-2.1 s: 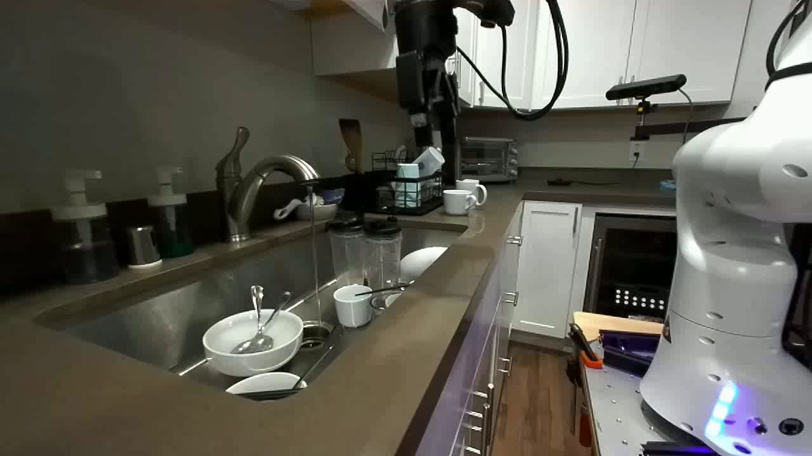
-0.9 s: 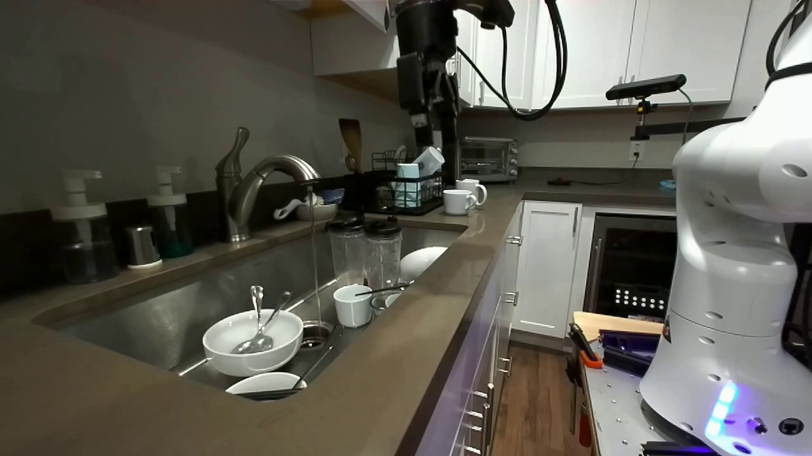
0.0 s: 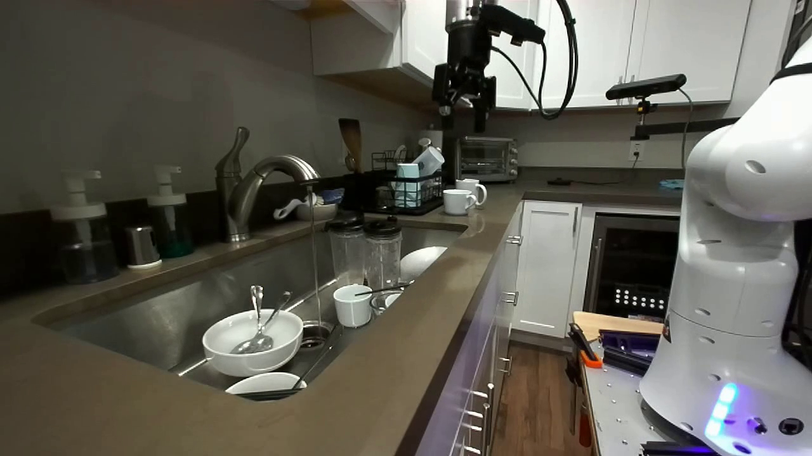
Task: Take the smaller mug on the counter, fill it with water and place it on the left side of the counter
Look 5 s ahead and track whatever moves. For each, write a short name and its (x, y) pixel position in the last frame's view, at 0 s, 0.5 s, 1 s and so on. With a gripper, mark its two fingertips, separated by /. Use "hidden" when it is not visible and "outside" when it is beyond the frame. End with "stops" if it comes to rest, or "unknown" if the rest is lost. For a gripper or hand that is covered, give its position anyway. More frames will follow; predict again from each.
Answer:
gripper: (479, 134)/(449, 132) (500, 148)/(470, 149) (506, 160)/(476, 161) (506, 160)/(475, 160) (512, 162)/(483, 163) (509, 168)/(483, 170) (492, 177)/(468, 179) (488, 180)/(463, 182) (481, 188)/(457, 191) (484, 196)/(462, 200) (480, 201)/(466, 204)

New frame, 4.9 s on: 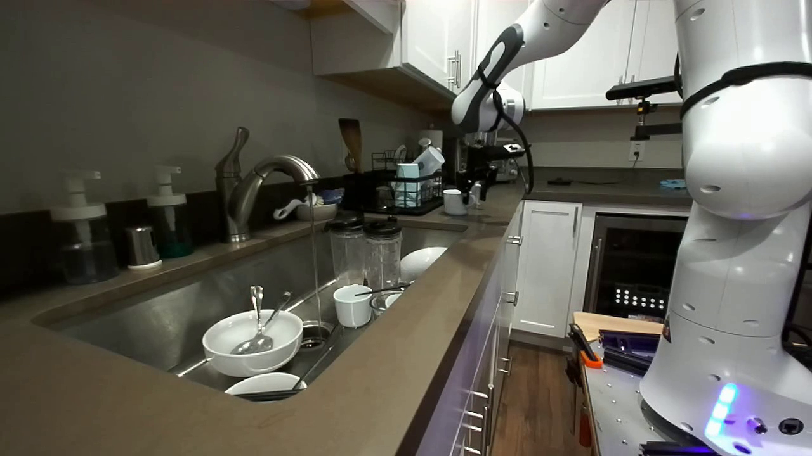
small white mug: (458, 201) (458, 201) (458, 201) (458, 201) (458, 201) (461, 203) (460, 205) (456, 202) (445, 187) (426, 184) (407, 184)
gripper: (482, 200)/(466, 204) (479, 200)/(461, 204) (474, 205)/(462, 208) (470, 208)/(467, 209) (471, 208)/(467, 209) (473, 209)/(469, 210) (475, 212)/(471, 212) (474, 207)/(471, 208) (465, 193)/(462, 194) (445, 190)/(442, 191) (428, 191)/(425, 192)

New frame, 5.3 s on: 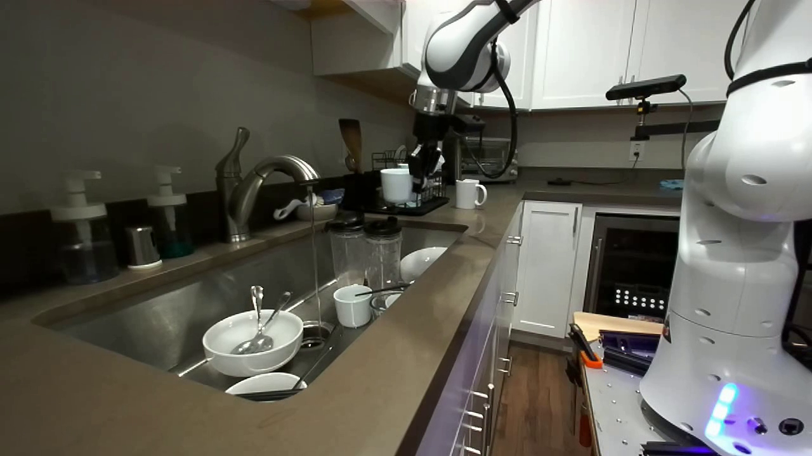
small white mug: (398, 185) (391, 186) (390, 189) (381, 196) (368, 201) (358, 209) (351, 219) (344, 224) (338, 223) (334, 226) (329, 228)
gripper: (420, 192)/(417, 193) (413, 193)/(410, 194) (413, 193)/(410, 195) (405, 203)/(403, 204) (392, 207)/(390, 208) (381, 214)/(379, 216) (375, 226)/(373, 229) (369, 225)/(368, 228) (365, 226)/(364, 229) (359, 229)/(357, 232) (356, 232)/(354, 235)

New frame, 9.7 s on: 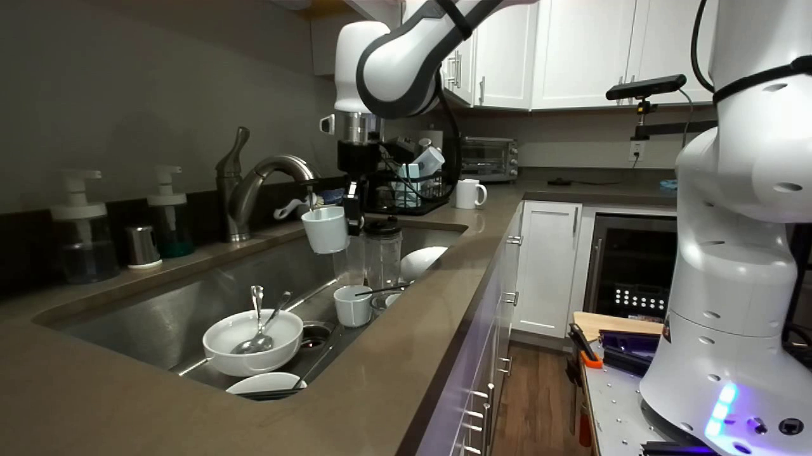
small white mug: (327, 229) (327, 229) (328, 232) (327, 243) (321, 270) (313, 283) (300, 276) (282, 262) (263, 262) (254, 263) (254, 263)
gripper: (356, 232)/(355, 235) (356, 232)/(355, 235) (356, 232)/(355, 235) (359, 243)/(358, 246) (355, 271)/(355, 275) (348, 286)/(348, 290) (336, 274)/(336, 278) (320, 261)/(320, 266) (306, 262)/(306, 267) stops

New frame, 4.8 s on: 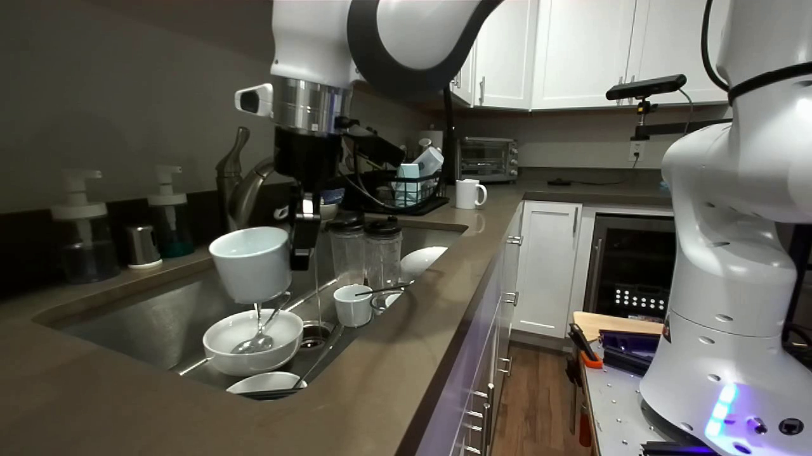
small white mug: (254, 263) (254, 263) (257, 272) (260, 282) (247, 290) (218, 288) (164, 296) (92, 329) (58, 351) (25, 373) (0, 389)
gripper: (299, 264)/(300, 269) (299, 264)/(300, 269) (303, 275)/(304, 280) (306, 279)/(306, 285) (298, 288)/(299, 294) (276, 285)/(277, 291) (237, 282)/(239, 289) (181, 314)/(184, 322) (130, 347)/(134, 356) (94, 363)/(96, 372) (79, 357)/(83, 380)

